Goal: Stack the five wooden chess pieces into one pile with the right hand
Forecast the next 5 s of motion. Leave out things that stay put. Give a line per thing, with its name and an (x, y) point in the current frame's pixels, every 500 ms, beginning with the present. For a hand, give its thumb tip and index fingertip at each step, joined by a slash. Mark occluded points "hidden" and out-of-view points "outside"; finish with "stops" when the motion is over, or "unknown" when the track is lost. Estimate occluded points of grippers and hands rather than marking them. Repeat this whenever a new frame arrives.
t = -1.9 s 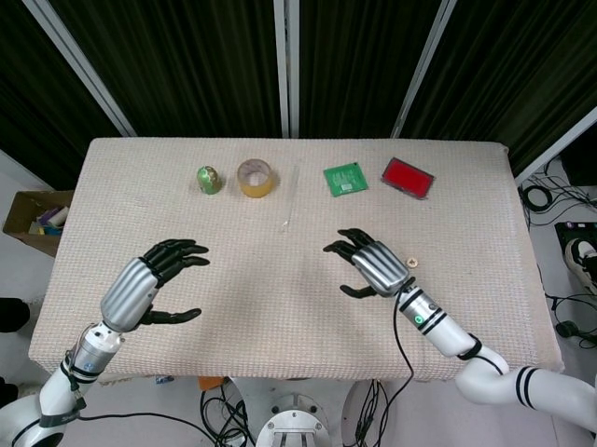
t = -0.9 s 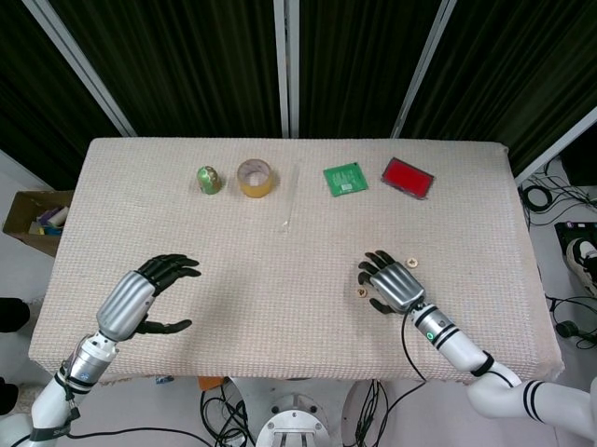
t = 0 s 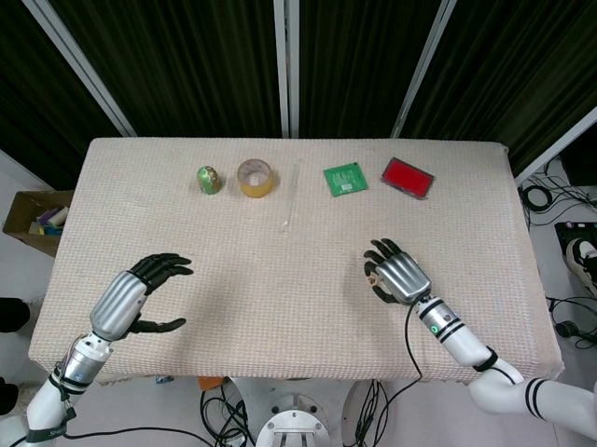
round wooden chess piece: (373, 278) (390, 277) stops
round wooden chess piece: hidden (372, 256) (372, 256) (372, 256) (372, 256) (372, 256) (372, 256) (373, 254) (386, 267) (390, 276) (388, 275)
right robot hand: (374, 287)/(368, 275) (392, 284)/(386, 271) (390, 283)/(384, 270) (391, 280)/(385, 267) (390, 268)/(381, 252) (376, 261)/(366, 243) (376, 262)/(369, 248) (375, 260)/(370, 249) (389, 275)/(383, 262) (393, 283)/(388, 270) (390, 281)/(384, 268)

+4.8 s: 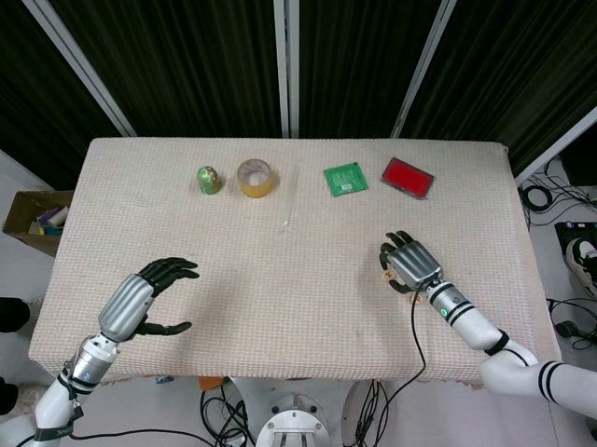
round wooden chess piece: hidden hidden (411, 263) (411, 263) (413, 262) (409, 261) (391, 271) (389, 274) stops
right robot hand: (390, 281)/(384, 268) (389, 280)/(382, 268) (409, 269)/(401, 251) (412, 270)/(406, 255) (412, 269)/(408, 256) (407, 270)/(403, 258) (389, 280)/(384, 268) (390, 282)/(385, 270) (388, 281)/(383, 269) (387, 280)/(381, 269) (396, 283)/(388, 269)

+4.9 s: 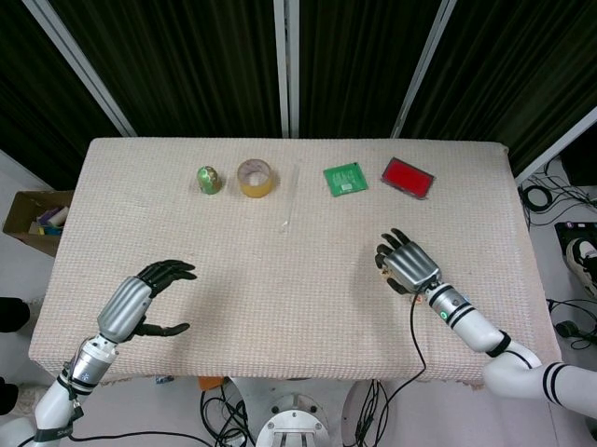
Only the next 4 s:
round wooden chess piece: (417, 299) (417, 299) (417, 299) (417, 296) (413, 285) (391, 269) stops
right robot hand: (388, 279)/(380, 267) (427, 300)/(421, 277) (417, 306)/(410, 288) (416, 304)/(411, 288) (411, 293)/(407, 280) (391, 277)/(386, 264) (389, 278)/(384, 265) stops

